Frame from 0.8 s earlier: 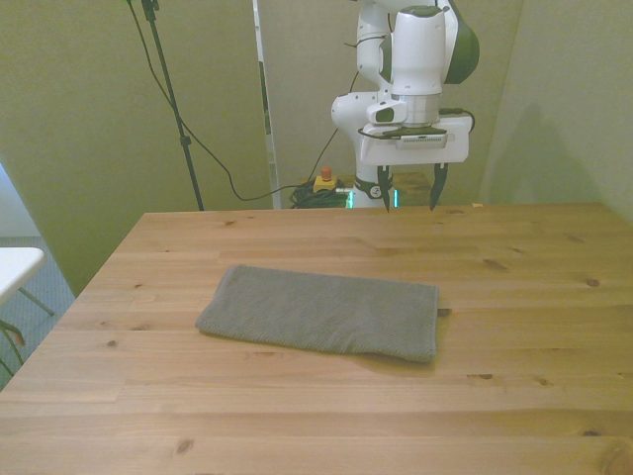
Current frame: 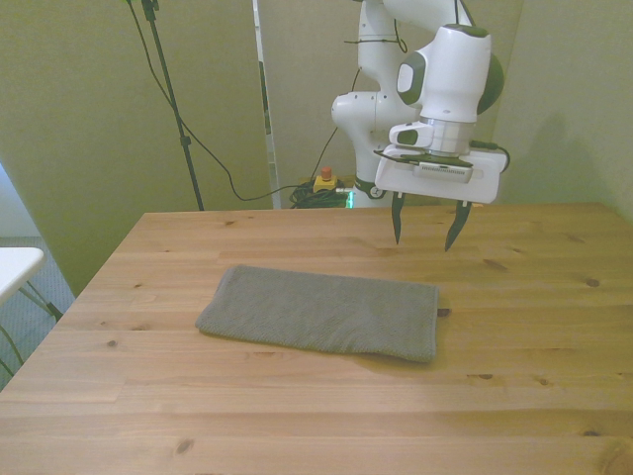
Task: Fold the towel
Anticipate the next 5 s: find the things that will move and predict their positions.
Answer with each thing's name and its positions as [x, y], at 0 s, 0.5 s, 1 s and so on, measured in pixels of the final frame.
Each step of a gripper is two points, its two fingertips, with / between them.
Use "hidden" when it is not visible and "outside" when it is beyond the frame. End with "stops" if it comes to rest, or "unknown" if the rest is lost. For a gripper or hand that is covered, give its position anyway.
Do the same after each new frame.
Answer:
grey towel: [324, 312] [324, 312] [324, 312] [324, 312] [322, 311] [313, 310] [306, 310] [298, 307] [288, 303] [276, 299] [263, 296]
gripper: [400, 242]/[445, 251] [400, 274]/[443, 297] [383, 275]/[423, 298] [387, 290]/[428, 310] [379, 287]/[420, 307] [376, 288]/[412, 305] [377, 292]/[398, 302] [380, 283]/[382, 283] [353, 260]/[353, 260] [305, 236]/[305, 236] [284, 246]/[284, 246]

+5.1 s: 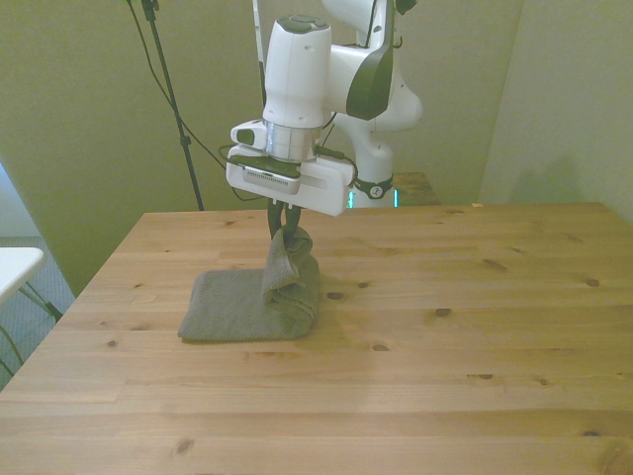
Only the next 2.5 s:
grey towel: [260, 295] [246, 293] [236, 289] [227, 295] [221, 299] [219, 303]
gripper: [280, 246]/[280, 246] [271, 232]/[271, 232] [245, 222]/[245, 222] [231, 238]/[231, 238] [216, 261]/[216, 261] [207, 259]/[214, 260]

